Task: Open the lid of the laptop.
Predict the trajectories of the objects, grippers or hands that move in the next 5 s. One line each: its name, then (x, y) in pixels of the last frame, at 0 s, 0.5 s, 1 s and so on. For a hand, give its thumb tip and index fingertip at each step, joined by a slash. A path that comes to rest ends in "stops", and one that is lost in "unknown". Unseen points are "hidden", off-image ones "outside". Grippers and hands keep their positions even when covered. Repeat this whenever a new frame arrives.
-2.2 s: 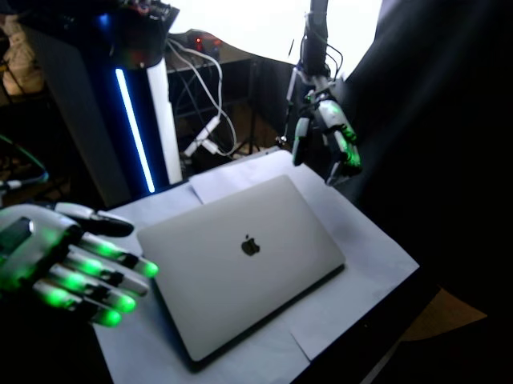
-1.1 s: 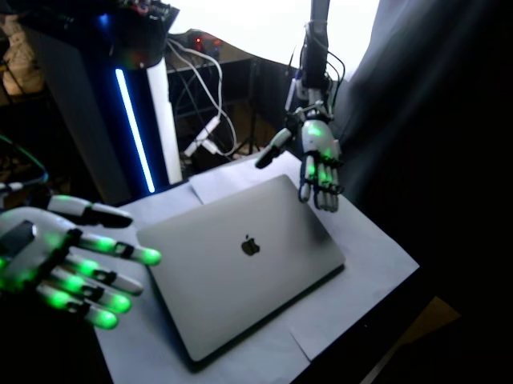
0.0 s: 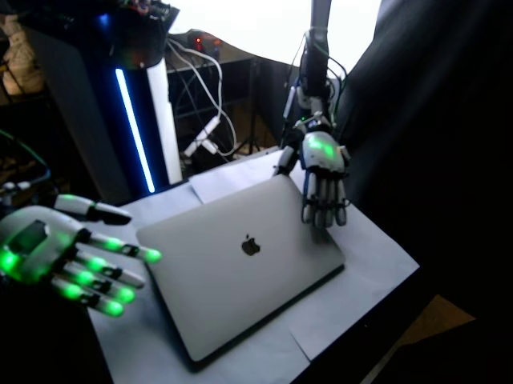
left robot hand: (130, 218)/(159, 257) (128, 217)/(157, 255) (117, 230)/(140, 276) (116, 228)/(139, 273) (118, 221)/(143, 262) (124, 211)/(147, 249) (137, 206)/(156, 239) (149, 206)/(171, 237) (156, 207)/(184, 238) (158, 208)/(189, 238) (158, 208)/(190, 239)
right robot hand: (276, 178)/(307, 223) (275, 178)/(307, 223) (275, 177)/(307, 222) (276, 177)/(308, 222) (276, 177)/(308, 222) (276, 178)/(309, 224) (274, 180)/(308, 225) (274, 180)/(308, 225) (274, 180)/(310, 226) (273, 179)/(313, 225) (276, 176)/(319, 222)

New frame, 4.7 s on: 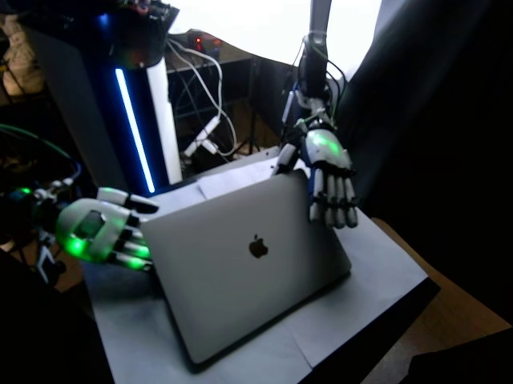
silver laptop: (244, 261) (245, 260) (248, 258) (251, 259) (255, 262) (262, 272) (268, 283) (271, 288) (270, 287) stops
right robot hand: (273, 178)/(315, 223) (278, 175)/(322, 221) (285, 173)/(330, 214) (297, 172)/(357, 215) (311, 177)/(386, 221) (331, 201)/(419, 248) (351, 226)/(453, 275) (361, 238)/(471, 285) (356, 230)/(467, 270) (352, 212)/(468, 242) (348, 177)/(479, 195)

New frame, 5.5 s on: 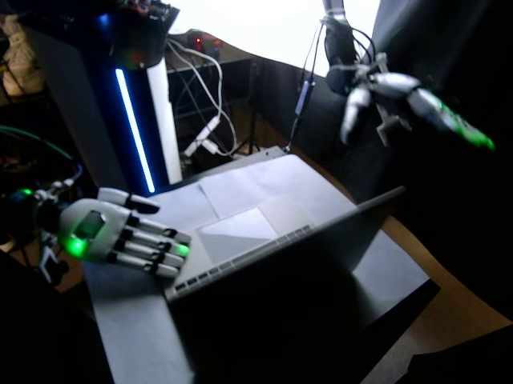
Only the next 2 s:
left robot hand: (159, 209)/(190, 240) (157, 211)/(184, 248) (142, 209)/(164, 248) (114, 203)/(127, 236) (103, 202)/(109, 228)
right robot hand: (345, 142)/(489, 147) (325, 135)/(446, 139) (306, 131)/(408, 141) (294, 122)/(380, 153) (293, 108)/(368, 154)

